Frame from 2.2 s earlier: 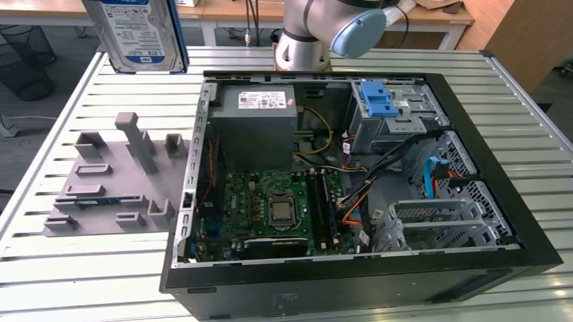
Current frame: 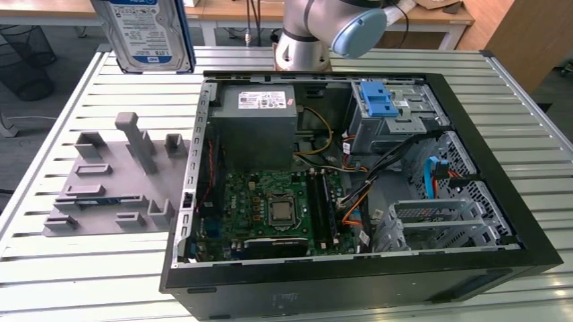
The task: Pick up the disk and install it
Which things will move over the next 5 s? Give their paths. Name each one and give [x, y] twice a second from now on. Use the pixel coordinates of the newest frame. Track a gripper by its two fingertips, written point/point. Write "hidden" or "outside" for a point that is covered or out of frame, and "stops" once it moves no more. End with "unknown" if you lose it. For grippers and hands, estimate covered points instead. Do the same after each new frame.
hard disk in blue caddy: [144, 21] [152, 21] [160, 21] [170, 21] [180, 21] [185, 21] [185, 22] [184, 27] [190, 29] [201, 31] [217, 31]
black two-finger gripper: outside outside outside outside [141, 1]/[145, 0] [146, 2]/[150, 0] [146, 3]/[150, 0] [144, 8]/[148, 4] [150, 11]/[154, 6] [163, 12]/[167, 7] [182, 12]/[185, 8]

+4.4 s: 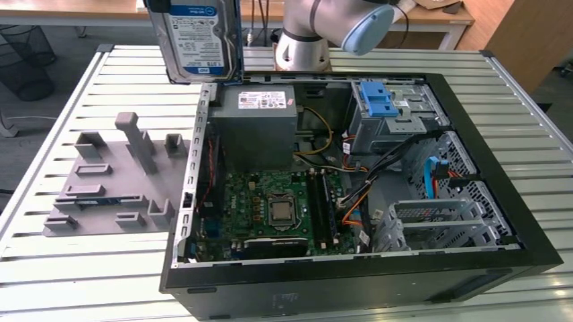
hard disk in blue caddy: [198, 30] [214, 31] [230, 31] [240, 32] [248, 32] [250, 32] [250, 34] [250, 38] [256, 41] [267, 42] [278, 44]
black two-finger gripper: [159, 12]/[163, 7] [178, 12]/[181, 8] [196, 13]/[199, 8] [207, 13]/[209, 9] [215, 13]/[217, 9] [218, 13]/[219, 9] [217, 15]/[219, 11] [216, 21]/[218, 16] [223, 24]/[225, 19] [235, 26]/[237, 20] [247, 27]/[248, 22]

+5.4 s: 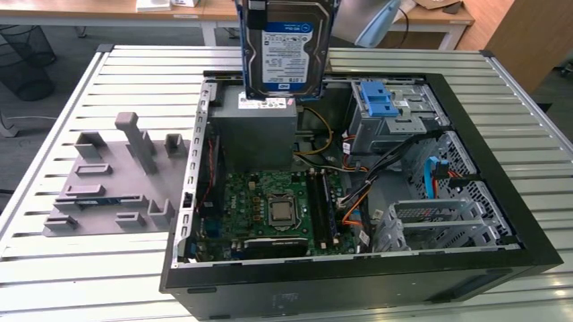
hard disk in blue caddy: [286, 45] [289, 48] [291, 52] [293, 56] [298, 59] [306, 61] [314, 63] stops
black two-finger gripper: [257, 29]/[258, 23] [259, 33]/[260, 27] [261, 37]/[262, 31] [264, 41]/[265, 34] [268, 44]/[269, 38] [277, 47]/[277, 40] [285, 49]/[285, 43] stops

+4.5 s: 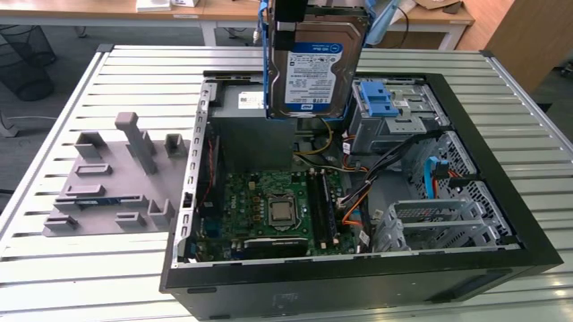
hard disk in blue caddy: [314, 63] [315, 66] [315, 68] [315, 70] [316, 72] [316, 74] [317, 76] [317, 79] [318, 81] [318, 84] [319, 87]
black two-finger gripper: [285, 49]/[285, 43] [285, 51]/[285, 45] [285, 54]/[285, 47] [285, 56]/[285, 50] [286, 58]/[286, 52] [286, 61]/[286, 54] [286, 63]/[286, 57] [286, 66]/[286, 59] [286, 69]/[286, 62] [287, 71]/[287, 64] [287, 75]/[287, 68]

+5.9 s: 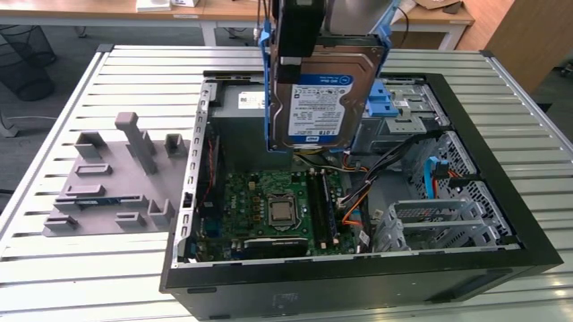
hard disk in blue caddy: [320, 93] [322, 101] [325, 103] [333, 104] [341, 105] [343, 111] [344, 117] [353, 121] [365, 124] [370, 130] [376, 135]
black two-finger gripper: [288, 82]/[288, 75] [290, 90]/[290, 83] [293, 93]/[293, 85] [302, 94]/[301, 86] [310, 96]/[309, 88] [311, 102]/[310, 94] [312, 109]/[311, 101] [322, 114]/[321, 105] [335, 118]/[333, 109] [341, 124]/[339, 115] [348, 130]/[346, 121]

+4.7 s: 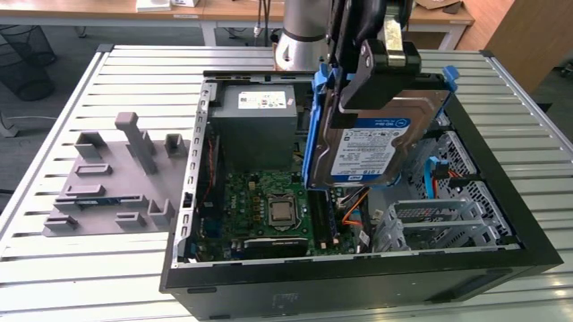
hard disk in blue caddy: [372, 132] [379, 137] [387, 141] [394, 145] [402, 149] [410, 152] [418, 154] [426, 155] [431, 157] [436, 158] [441, 160]
black two-finger gripper: [343, 127]/[341, 118] [352, 132]/[350, 123] [361, 138]/[358, 128] [370, 143]/[367, 133] [379, 148]/[375, 138] [388, 152]/[385, 142] [399, 154]/[394, 144] [407, 156]/[402, 146] [412, 158]/[408, 148] [417, 160]/[413, 150] [423, 161]/[418, 151]

